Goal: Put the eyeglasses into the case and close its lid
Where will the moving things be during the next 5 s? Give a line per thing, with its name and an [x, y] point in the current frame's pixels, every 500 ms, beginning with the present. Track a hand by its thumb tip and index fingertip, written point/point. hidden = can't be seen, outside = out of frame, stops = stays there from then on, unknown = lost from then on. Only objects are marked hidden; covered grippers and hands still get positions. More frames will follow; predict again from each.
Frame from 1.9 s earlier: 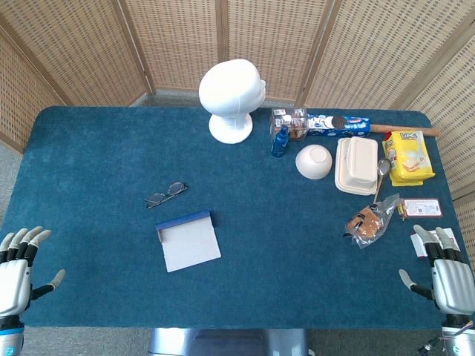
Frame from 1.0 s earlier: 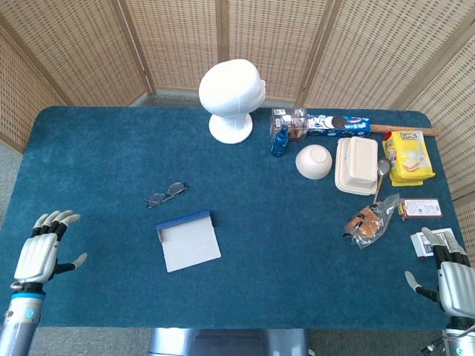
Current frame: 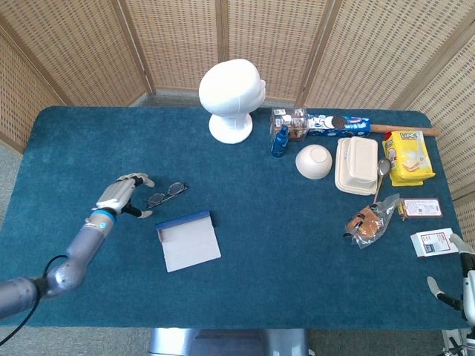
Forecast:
thin-framed eyeglasses: [166, 195] [168, 196] [169, 197] [169, 197] [168, 199] [162, 201] [155, 202] [168, 217] [180, 231] [184, 235] [187, 236]
left hand: [151, 212]/[153, 185] [160, 212]/[163, 189] [165, 210]/[169, 192] [165, 206]/[168, 195] [163, 205]/[165, 198] [158, 205]/[159, 200] [151, 205]/[152, 201] [164, 219]/[166, 214] [175, 233]/[178, 228] [180, 237]/[182, 232] [183, 238]/[186, 233]
right hand: [429, 278]/[452, 235] [436, 280]/[461, 237] [443, 281]/[470, 239] [449, 283]/[474, 242] [452, 286]/[474, 244] [453, 286]/[474, 244] [452, 287]/[474, 245] [452, 288]/[474, 246] [454, 290]/[474, 247] [460, 292]/[474, 250] [462, 293]/[474, 251]

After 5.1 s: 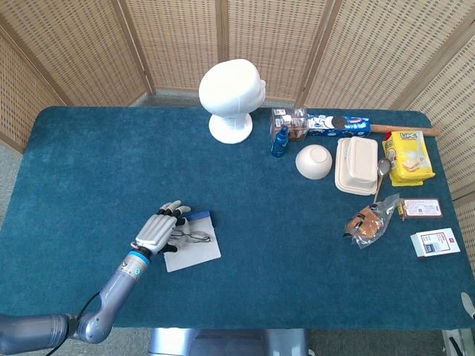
thin-framed eyeglasses: [188, 237] [186, 235] [190, 236] [189, 236] [189, 236] [190, 234] [192, 231] [192, 231] [186, 226] [178, 223] [175, 222]
blue glasses case with grey lining: [189, 241] [189, 241] [189, 241] [189, 241] [189, 241] [189, 241] [188, 241] [188, 240] [186, 239] [181, 238] [178, 237]
left hand: [184, 238]/[186, 233] [181, 241]/[183, 237] [184, 244]/[189, 234] [180, 243]/[189, 219] [181, 243]/[190, 204] [183, 241]/[193, 204] [185, 236]/[194, 199] [189, 235]/[199, 199] [184, 231]/[191, 194] [177, 227]/[184, 191] [182, 236]/[188, 199]
right hand: [462, 293]/[474, 251] [462, 293]/[474, 251] [464, 294]/[474, 251] [465, 294]/[474, 251] [465, 294]/[474, 252] [468, 296]/[474, 254] [469, 298]/[474, 255] stops

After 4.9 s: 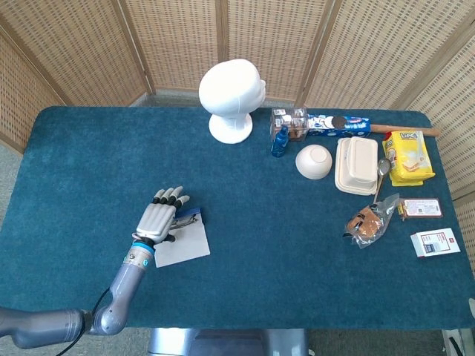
thin-framed eyeglasses: [175, 222] [175, 222] [182, 230] [185, 236] [190, 243] [190, 243] [191, 241] [194, 239] [194, 243] [194, 250] [190, 259]
blue glasses case with grey lining: [178, 237] [178, 237] [185, 245] [189, 250] [194, 256] [194, 256] [194, 255] [197, 252] [198, 256] [194, 264] [189, 273]
left hand: [183, 235]/[189, 197] [179, 241]/[185, 204] [183, 252]/[193, 214] [184, 261]/[196, 223] [186, 271]/[200, 234] [185, 266]/[200, 230] [191, 257]/[202, 219] [203, 257]/[212, 218] [211, 263]/[226, 225] [208, 276]/[226, 238] [202, 288]/[222, 250]

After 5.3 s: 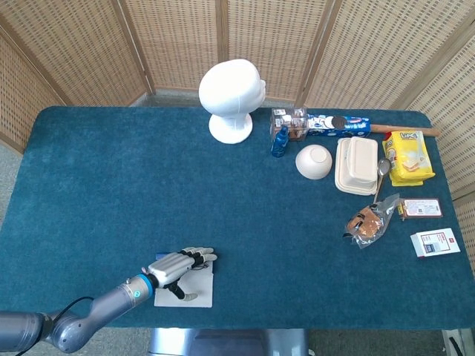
thin-framed eyeglasses: [186, 266] [182, 273] [181, 279] [181, 284] [179, 289] stops
blue glasses case with grey lining: [184, 280] [181, 288] [180, 294] [180, 299] [178, 304] stops
left hand: [197, 295]/[217, 257] [195, 302]/[213, 262] [194, 308]/[212, 267] [194, 314]/[213, 273] [192, 319]/[211, 277] [189, 315]/[206, 273] [183, 301]/[198, 261] [163, 303]/[172, 274] [141, 320]/[153, 296] [127, 336]/[146, 311] [133, 341]/[150, 317]
right hand: outside outside outside outside outside outside [467, 304]/[474, 260] [452, 298]/[474, 253] [436, 294]/[467, 248] [429, 295]/[458, 248] [435, 299]/[465, 251]

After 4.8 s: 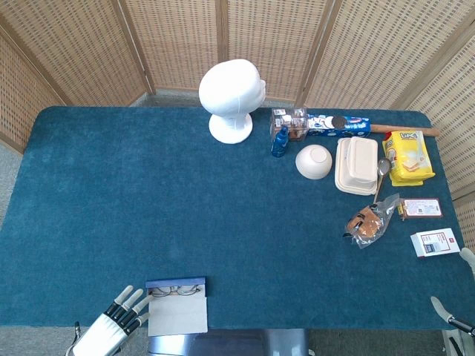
thin-framed eyeglasses: [177, 291] [177, 291] [177, 291] [177, 291] [177, 291] [177, 291] [177, 291] [178, 289] [180, 286] [183, 283] [185, 280]
blue glasses case with grey lining: [177, 306] [177, 306] [177, 306] [177, 306] [177, 306] [177, 306] [177, 306] [179, 305] [181, 300] [184, 297] [186, 291]
left hand: [129, 340]/[148, 315] [139, 342]/[153, 319] [145, 343]/[157, 318] [149, 343]/[162, 317] [150, 342]/[163, 315] [154, 341]/[168, 316] [160, 337]/[174, 314] [160, 334]/[175, 313] [160, 328]/[173, 309] [160, 322]/[172, 303] [160, 311]/[170, 295]
right hand: [433, 297]/[462, 250] [438, 302]/[468, 254] [444, 306]/[474, 258] [451, 309]/[474, 262] [459, 312]/[474, 266] [464, 314]/[474, 269] [473, 317]/[474, 272] outside outside outside outside

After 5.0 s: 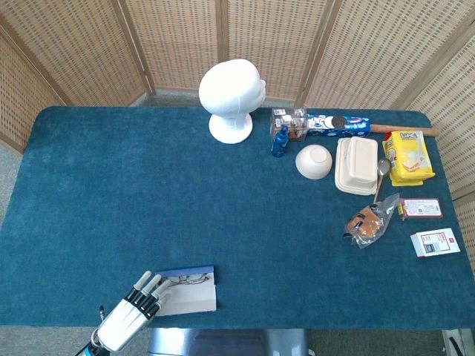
thin-framed eyeglasses: [185, 280] [185, 280] [185, 280] [185, 280] [185, 280] [185, 280] [186, 286] [182, 293] stops
blue glasses case with grey lining: [186, 291] [186, 295] [186, 295] [186, 295] [186, 295] [186, 295] [185, 300] [180, 309] stops
left hand: [160, 311]/[170, 295] [157, 311]/[168, 291] [150, 301]/[161, 276] [148, 294]/[157, 261] [161, 290]/[168, 250] [191, 293]/[203, 255] [200, 314]/[217, 281] [194, 317]/[211, 285] [175, 307]/[187, 280] [146, 329]/[159, 300] [150, 335]/[168, 310]
right hand: outside outside outside [473, 318]/[474, 274] [470, 317]/[474, 273] outside outside outside [473, 319]/[474, 274] [456, 312]/[474, 267] [456, 311]/[474, 266]

